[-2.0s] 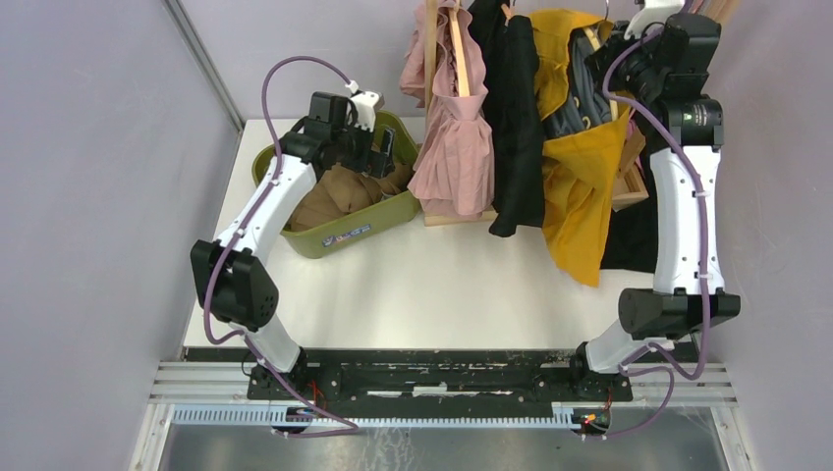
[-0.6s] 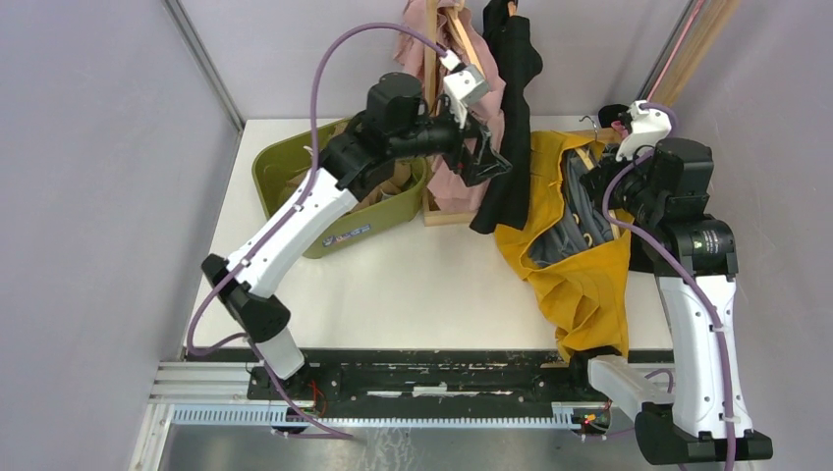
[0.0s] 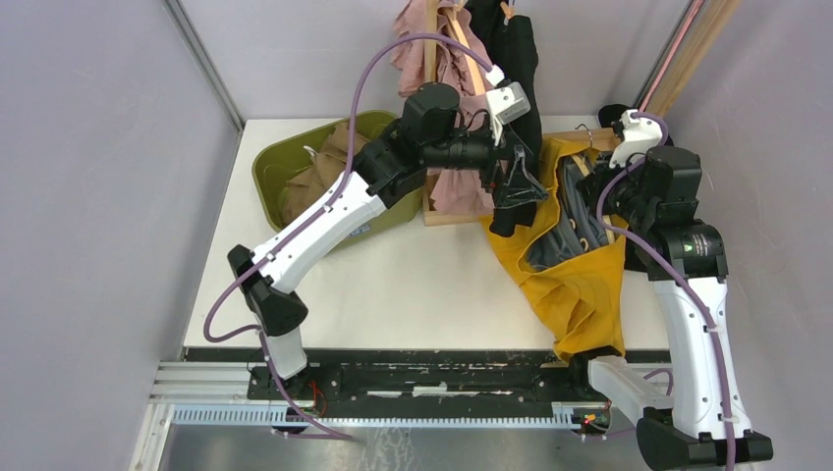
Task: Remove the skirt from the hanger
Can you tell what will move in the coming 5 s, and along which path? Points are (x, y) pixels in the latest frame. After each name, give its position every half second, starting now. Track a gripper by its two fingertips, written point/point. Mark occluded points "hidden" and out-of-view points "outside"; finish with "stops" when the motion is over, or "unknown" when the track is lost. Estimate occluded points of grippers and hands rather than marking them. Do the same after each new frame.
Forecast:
yellow pleated skirt: (565, 241) (563, 241) (562, 242) (561, 243) (559, 243) (553, 245) (546, 248) (541, 250) (546, 252) (550, 254) (556, 258)
pale orange hanger with wavy bar: (594, 195) (588, 195) (585, 195) (583, 197) (582, 199) (573, 199) (559, 199) (548, 199) (552, 201) (556, 202) (559, 206)
black garment: (514, 115) (510, 111) (507, 110) (506, 109) (505, 109) (502, 105) (500, 100) stops
robot's left gripper: (536, 160)/(549, 196) (549, 187)/(566, 215) (540, 180)/(563, 209) (529, 157)/(559, 187) (530, 161)/(559, 190) (532, 168)/(532, 168) (510, 145)/(510, 145) (510, 139)/(510, 139) (513, 142)/(513, 142) (508, 150)/(508, 150) (505, 168)/(505, 168)
robot's right gripper: (579, 183)/(582, 182) (573, 183)/(576, 183) (569, 183)/(573, 183) (568, 188)/(571, 187) (563, 188)/(566, 188) (555, 190)/(558, 189) (544, 197)/(547, 196) (538, 210)/(541, 209) (518, 205)/(520, 204) (545, 215)/(548, 213) (565, 220)/(568, 219)

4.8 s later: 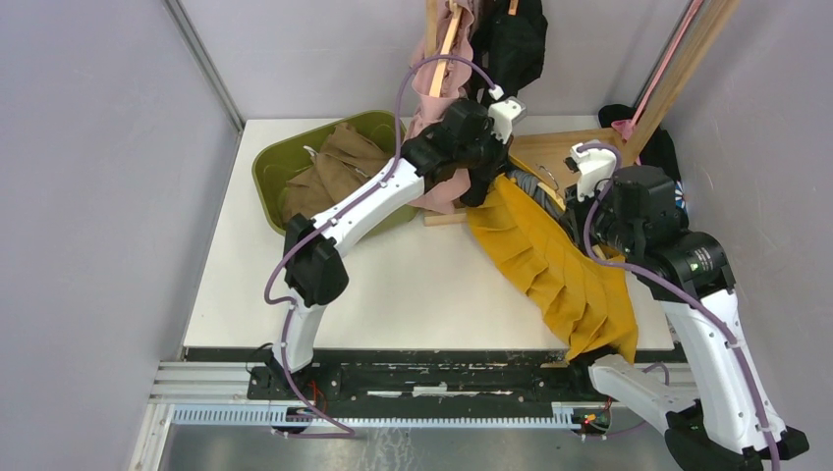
yellow pleated skirt: (553, 258) (562, 260) (555, 260) (548, 260) (543, 260) (542, 260) (542, 260) (536, 256) (528, 250) (545, 259) (549, 266)
pale orange hanger with wavy bar: (557, 206) (562, 206) (552, 203) (545, 201) (539, 199) (538, 197) (537, 196) (532, 191) (527, 185) (542, 197) (544, 207)
pink garment: (441, 107) (439, 107) (437, 107) (433, 109) (429, 111) (428, 111) (427, 111) (425, 110) (424, 106) (433, 99) (433, 99)
black garment: (502, 96) (504, 94) (505, 91) (505, 88) (505, 86) (505, 86) (505, 86) (503, 85) (504, 81) (515, 76) (515, 75)
robot's left gripper: (506, 165)/(506, 165) (503, 168)/(503, 168) (499, 164)/(499, 164) (484, 154)/(499, 165) (489, 166)/(507, 185) (496, 188)/(512, 204) (501, 189)/(501, 189) (488, 156)/(488, 156) (483, 142)/(483, 142) (498, 153)/(498, 153) (495, 165)/(495, 165)
robot's right gripper: (561, 218)/(564, 216) (571, 220)/(574, 219) (552, 216)/(555, 214) (536, 211)/(538, 209) (535, 211)/(537, 210) (535, 210)/(538, 209) (536, 208)/(539, 207) (538, 203)/(541, 201) (537, 208)/(540, 207) (552, 221)/(555, 219) (559, 236)/(562, 234)

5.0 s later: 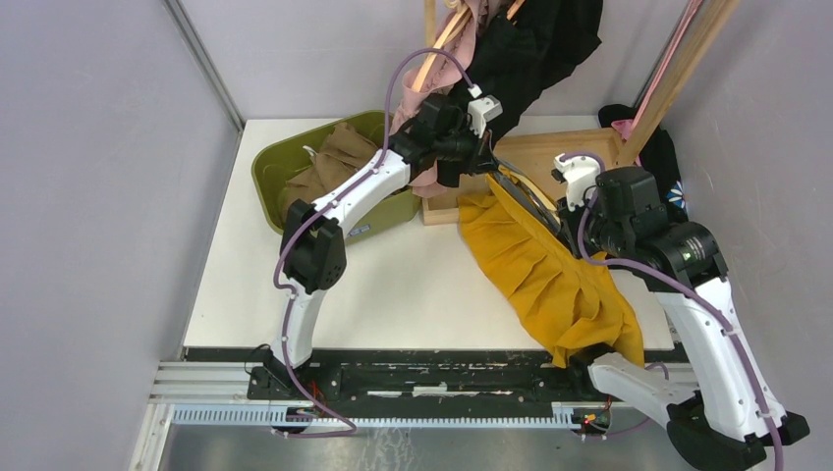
yellow pleated skirt: (549, 267) (558, 260) (559, 257) (558, 257) (560, 257) (562, 258) (558, 257) (560, 256) (545, 245) (510, 235) (505, 238)
pale orange hanger with wavy bar: (544, 208) (549, 201) (546, 196) (543, 195) (543, 194) (543, 194) (539, 190) (538, 187) (519, 172) (493, 156) (500, 159)
brown garment: (345, 178) (342, 177) (339, 177) (337, 177) (337, 177) (337, 177) (337, 177) (337, 177) (337, 177) (328, 175) (323, 174)
pink garment: (433, 99) (431, 98) (428, 98) (427, 97) (426, 97) (426, 96) (424, 98) (424, 99) (423, 99) (408, 96) (405, 94)
black garment: (515, 75) (515, 77) (513, 78) (512, 78) (511, 78) (510, 78) (504, 80) (510, 78) (508, 78) (496, 81) (489, 81)
robot's left gripper: (495, 165)/(495, 165) (497, 165)/(497, 165) (489, 155)/(489, 155) (484, 164)/(484, 164) (501, 157)/(501, 157) (479, 161)/(498, 177) (463, 148)/(489, 165) (481, 155)/(488, 160) (483, 148)/(489, 152) (470, 136)/(477, 140) (479, 141)/(486, 146)
robot's right gripper: (560, 236)/(563, 235) (571, 213)/(575, 211) (560, 200)/(563, 198) (552, 197)/(555, 195) (564, 200)/(567, 198) (546, 198)/(549, 196) (537, 193)/(539, 192) (538, 190)/(541, 189) (520, 179)/(523, 178) (493, 167)/(495, 165) (506, 170)/(508, 168)

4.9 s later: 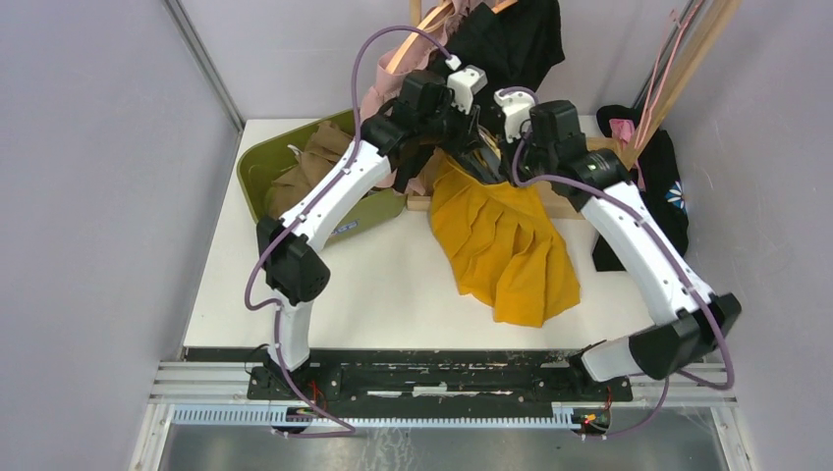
yellow pleated skirt: (502, 237) (526, 247) (534, 255) (536, 256) (533, 256) (530, 255) (530, 255) (535, 256) (540, 257) stops
pale orange hanger with wavy bar: (497, 156) (520, 178) (531, 190) (530, 190) (525, 185) (519, 180) (517, 178) (522, 181) (526, 185) stops
black garment: (489, 81) (487, 86) (483, 85) (487, 86) (488, 85) (489, 85) (492, 83) (498, 78) (505, 73) stops
robot's left gripper: (476, 140)/(483, 144) (465, 132)/(493, 154) (443, 125)/(473, 149) (461, 137)/(487, 161) (471, 150)/(494, 173) (492, 165)/(492, 165) (489, 161)/(489, 161) (470, 129)/(470, 129) (475, 146)/(475, 146) stops
robot's right gripper: (501, 168)/(503, 167) (525, 185)/(528, 184) (540, 204)/(543, 203) (538, 204)/(541, 202) (537, 200)/(540, 198) (536, 199)/(539, 198) (511, 190)/(514, 189) (524, 205)/(527, 204) (539, 213)/(542, 212) (554, 204)/(557, 203) (572, 190)/(575, 188)

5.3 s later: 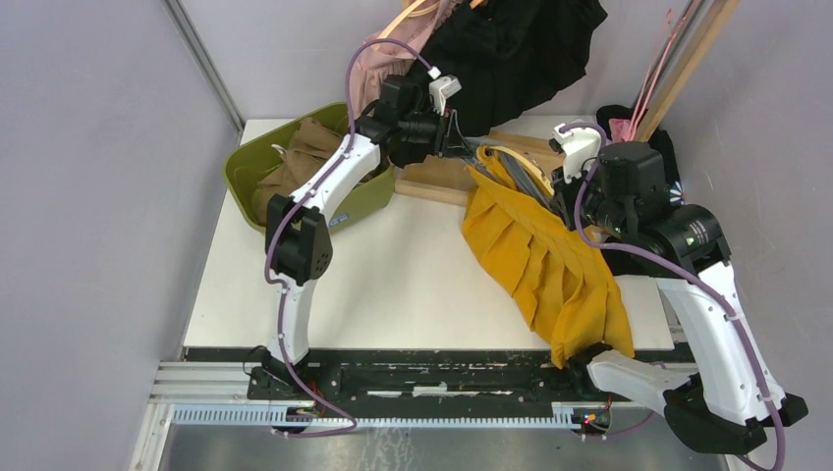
yellow pleated skirt: (544, 258) (540, 259) (536, 263) (537, 263) (537, 263) (536, 263) (536, 263) (536, 263) (543, 270) (540, 276) (526, 275)
pale orange hanger with wavy bar: (531, 189) (526, 192) (517, 200) (518, 200) (518, 200) (518, 200) (519, 199) (520, 198) (517, 197) (508, 178) (507, 149)
black garment: (501, 73) (475, 81) (456, 88) (468, 84) (468, 84) (465, 85) (477, 80) (488, 76) (507, 71) stops
robot's left gripper: (466, 149)/(471, 153) (439, 129)/(465, 146) (446, 115)/(472, 133) (456, 136)/(479, 152) (461, 134)/(477, 150) (461, 148)/(473, 165) (471, 160)/(478, 168) (472, 156)/(472, 156) (469, 177)/(469, 177) (446, 196)/(446, 196) (461, 196)/(461, 196)
robot's right gripper: (554, 200)/(557, 199) (540, 204)/(543, 202) (536, 211)/(539, 209) (538, 210)/(540, 208) (537, 210)/(540, 208) (535, 209)/(538, 208) (536, 209)/(539, 207) (537, 206)/(540, 204) (537, 204)/(539, 202) (544, 191)/(547, 189) (530, 172)/(533, 170)

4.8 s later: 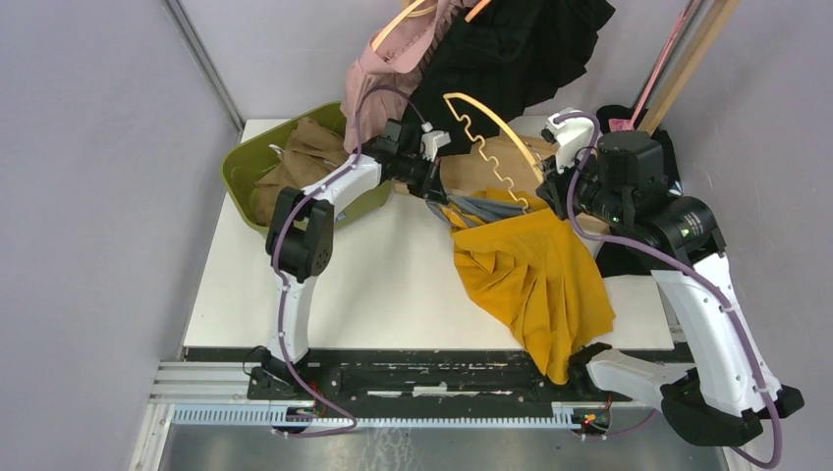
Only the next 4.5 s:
yellow pleated skirt: (530, 273) (522, 276) (478, 252) (431, 232) (415, 208) (349, 147) (286, 120) (298, 132) (306, 148) (305, 153)
pale orange hanger with wavy bar: (504, 157) (510, 138) (519, 116) (530, 138) (549, 161) (562, 173) (560, 172) (553, 171) (552, 172) (564, 181)
pink garment: (397, 78) (399, 78) (403, 84) (407, 80) (417, 78) (410, 79) (407, 82) stops
black garment: (508, 70) (510, 79) (472, 77) (494, 84) (511, 87) (496, 91) stops
robot's left gripper: (447, 202)/(447, 202) (470, 198)/(470, 198) (446, 149)/(446, 149) (446, 158)/(446, 158) (389, 79)/(389, 79) outside outside outside (314, 82)/(314, 82) (311, 154)/(311, 154)
robot's right gripper: (540, 188)/(542, 186) (536, 147)/(539, 145) (562, 132)/(566, 130) (564, 141)/(568, 139) (582, 155)/(586, 154) (590, 170)/(594, 169) (581, 163)/(585, 162) (572, 159)/(576, 157) (572, 165)/(576, 164) (581, 167)/(584, 166)

